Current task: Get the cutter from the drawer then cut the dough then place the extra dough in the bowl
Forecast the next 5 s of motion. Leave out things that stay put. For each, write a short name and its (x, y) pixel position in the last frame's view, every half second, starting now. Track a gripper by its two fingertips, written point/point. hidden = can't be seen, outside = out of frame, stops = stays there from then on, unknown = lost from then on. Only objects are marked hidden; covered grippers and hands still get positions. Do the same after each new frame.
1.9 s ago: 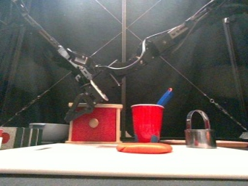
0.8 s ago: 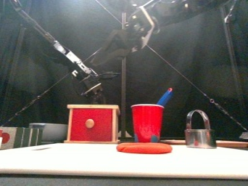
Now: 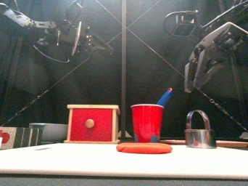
round metal cutter with handle: (200, 132) (200, 132) (174, 112) (156, 117) (144, 120) (143, 120) (142, 121) (142, 123) stops
robot's left gripper: (105, 49)/(108, 45) (98, 50)/(98, 42) (91, 61)/(90, 55) (88, 65)/(87, 60) (87, 67)/(85, 62) (86, 69)/(84, 65) (86, 70)/(84, 65) (86, 73)/(84, 69) (90, 70)/(89, 65) (103, 62)/(104, 54) (105, 87)/(106, 77)
robot's right gripper: (198, 79)/(185, 87) (199, 106)/(188, 108) (167, 83)/(165, 87) (141, 83)/(138, 86) (138, 88)/(134, 90) (138, 89)/(134, 90) (137, 88)/(134, 90) (139, 91)/(135, 92) (137, 65)/(127, 75) (172, 59)/(160, 70) (173, 80)/(157, 91)

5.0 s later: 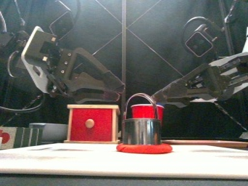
round metal cutter with handle: (141, 123) (141, 123) (141, 123) (142, 125) (142, 126) (142, 127) (142, 128) (142, 128) (143, 129) (138, 128) (138, 128)
flat orange dough: (144, 148) (144, 148) (144, 148) (144, 148) (144, 148) (145, 149) (144, 149) (144, 149) (144, 149) (139, 148) (139, 148)
robot's left gripper: (105, 87)/(106, 77) (113, 100)/(117, 92) (113, 101)/(117, 94) (113, 105)/(118, 100) (115, 107)/(118, 103) (111, 127)/(112, 126) (108, 137)/(110, 138) (100, 149)/(101, 151) (112, 125)/(114, 123) (123, 111)/(126, 107) (114, 84)/(115, 78)
robot's right gripper: (173, 80)/(157, 91) (165, 88)/(149, 96) (159, 98)/(145, 105) (162, 94)/(146, 102) (160, 100)/(151, 103) (157, 113)/(153, 114) (158, 130)/(155, 131) (157, 127)/(154, 128) (154, 119)/(151, 120) (152, 111)/(141, 117) (153, 98)/(142, 105)

